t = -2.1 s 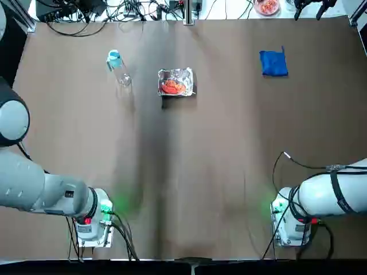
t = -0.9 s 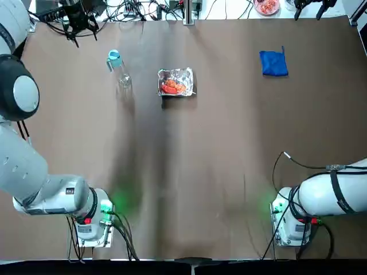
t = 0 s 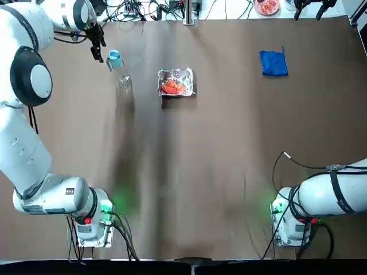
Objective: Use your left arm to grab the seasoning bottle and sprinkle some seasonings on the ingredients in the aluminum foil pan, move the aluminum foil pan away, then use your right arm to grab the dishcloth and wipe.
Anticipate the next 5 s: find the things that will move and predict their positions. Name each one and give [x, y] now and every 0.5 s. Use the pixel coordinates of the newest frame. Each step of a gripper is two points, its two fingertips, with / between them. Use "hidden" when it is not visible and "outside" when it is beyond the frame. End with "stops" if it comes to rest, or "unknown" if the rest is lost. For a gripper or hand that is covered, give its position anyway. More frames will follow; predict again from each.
left gripper: [102, 63]/[106, 47] [107, 71]/[109, 56] [109, 76]/[111, 60] [109, 76]/[111, 61] [110, 74]/[111, 60] [109, 73]/[110, 59] [109, 73]/[110, 58] [108, 73]/[111, 59] [108, 72]/[111, 59] [107, 73]/[111, 61] [107, 72]/[111, 64]

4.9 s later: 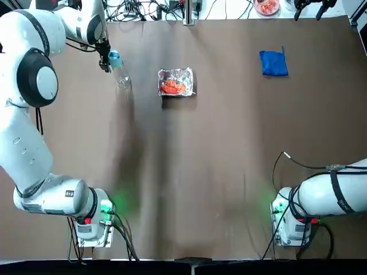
clear seasoning bottle with teal cap: [119, 69] [119, 69] [119, 68] [124, 60] [129, 51] [138, 48] [143, 51] hidden hidden hidden [140, 61]
left gripper: [107, 72]/[111, 64] [108, 70]/[110, 66] [108, 69]/[110, 66] [113, 60]/[114, 58] [118, 52]/[119, 49] [126, 48]/[128, 46] [132, 49]/[133, 46] [136, 49]/[138, 47] [140, 50]/[141, 48] [144, 51]/[145, 49] [141, 53]/[142, 52]

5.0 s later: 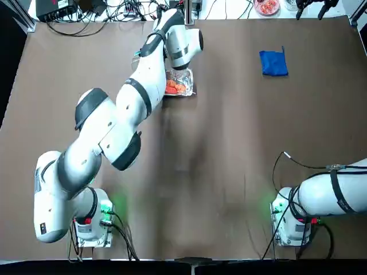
clear seasoning bottle with teal cap: [140, 61] [138, 61] [139, 58] [141, 55] hidden [141, 40] [134, 36] [126, 48] [126, 67] [122, 71] [122, 73]
left gripper: [141, 53]/[142, 52] [138, 53]/[140, 50] [140, 50]/[141, 47] [142, 46]/[143, 44] [145, 44]/[147, 43] [134, 43]/[136, 41] [122, 38]/[123, 36] [115, 49]/[116, 47] [116, 69]/[117, 66] [112, 71]/[113, 69] [110, 72]/[112, 67]

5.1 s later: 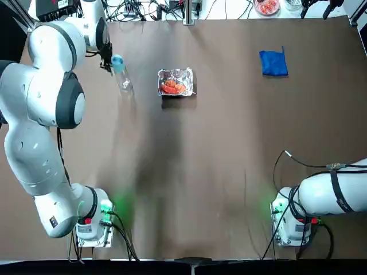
left gripper: [110, 72]/[112, 67] [107, 73]/[110, 61] [103, 60]/[108, 44] [94, 45]/[102, 30] [88, 41]/[99, 26] [88, 35]/[104, 24] [93, 31]/[112, 26] [100, 32]/[119, 32] [117, 44]/[135, 44] [134, 58]/[151, 58] [144, 74]/[160, 73]

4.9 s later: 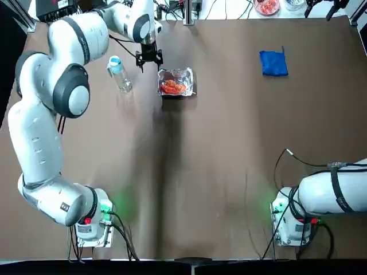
aluminum foil pan with food: [175, 82] [176, 82] [178, 82] [179, 97] [182, 115] [181, 121] stops
blue dishcloth: [274, 63] [274, 63] [274, 63] [274, 63] [274, 63] [274, 63] [274, 63] [274, 63] [274, 63] [273, 65] [268, 70]
left gripper: [143, 73]/[159, 72] [152, 84]/[166, 82] [160, 88]/[163, 87] [161, 100]/[163, 100] [163, 113]/[167, 113] [157, 114]/[169, 114] [132, 58]/[149, 60] [93, 24]/[114, 29] [79, 20]/[100, 25] stops
right gripper: [306, 18]/[327, 21] [304, 18]/[326, 21] [304, 18]/[326, 21] [304, 18]/[326, 21] [294, 25]/[314, 28] [276, 40]/[292, 43] [266, 52]/[281, 53] [264, 61]/[278, 62] [266, 66]/[274, 67] [267, 68]/[270, 68] [262, 71]/[265, 72]

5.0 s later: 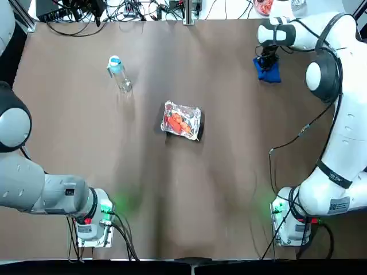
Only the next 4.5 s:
blue dishcloth: [268, 70] [236, 76] [210, 74] [197, 84] [203, 87] [204, 90] [195, 94] [201, 92] [203, 90] [204, 88]
right gripper: [262, 71]/[265, 72] [231, 74]/[234, 75] [206, 72]/[209, 72] [192, 82]/[195, 83] [197, 86]/[199, 87] [197, 88]/[200, 89] [189, 91]/[192, 91] [193, 90]/[196, 90] [196, 88]/[199, 89] [197, 86]/[200, 86]

